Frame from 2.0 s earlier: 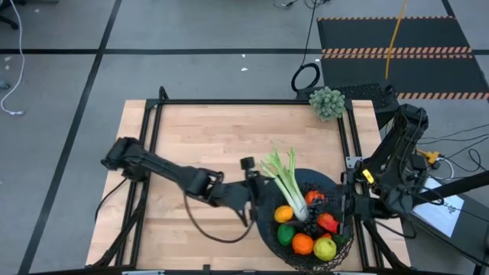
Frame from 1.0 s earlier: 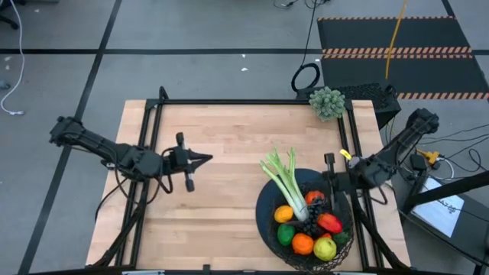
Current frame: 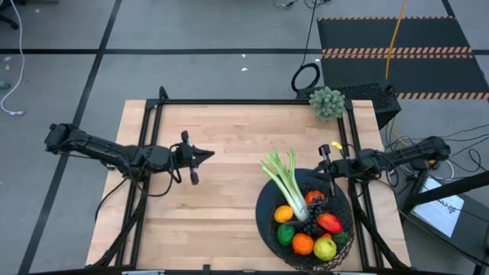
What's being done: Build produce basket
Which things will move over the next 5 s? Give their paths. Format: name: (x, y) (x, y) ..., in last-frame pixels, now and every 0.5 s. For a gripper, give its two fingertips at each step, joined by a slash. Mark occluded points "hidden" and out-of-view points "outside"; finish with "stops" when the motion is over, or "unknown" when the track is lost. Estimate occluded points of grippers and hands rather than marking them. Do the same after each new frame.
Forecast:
robot's left gripper: (215, 153)/(215, 154) (215, 156)/(215, 157) (214, 157)/(214, 157) (205, 155)/(206, 155) (202, 157)/(202, 158) (197, 159)/(197, 159) (195, 160)/(195, 161) (192, 160)/(192, 160) stops
robot's right gripper: (305, 174)/(305, 174) (304, 166)/(304, 166) stops

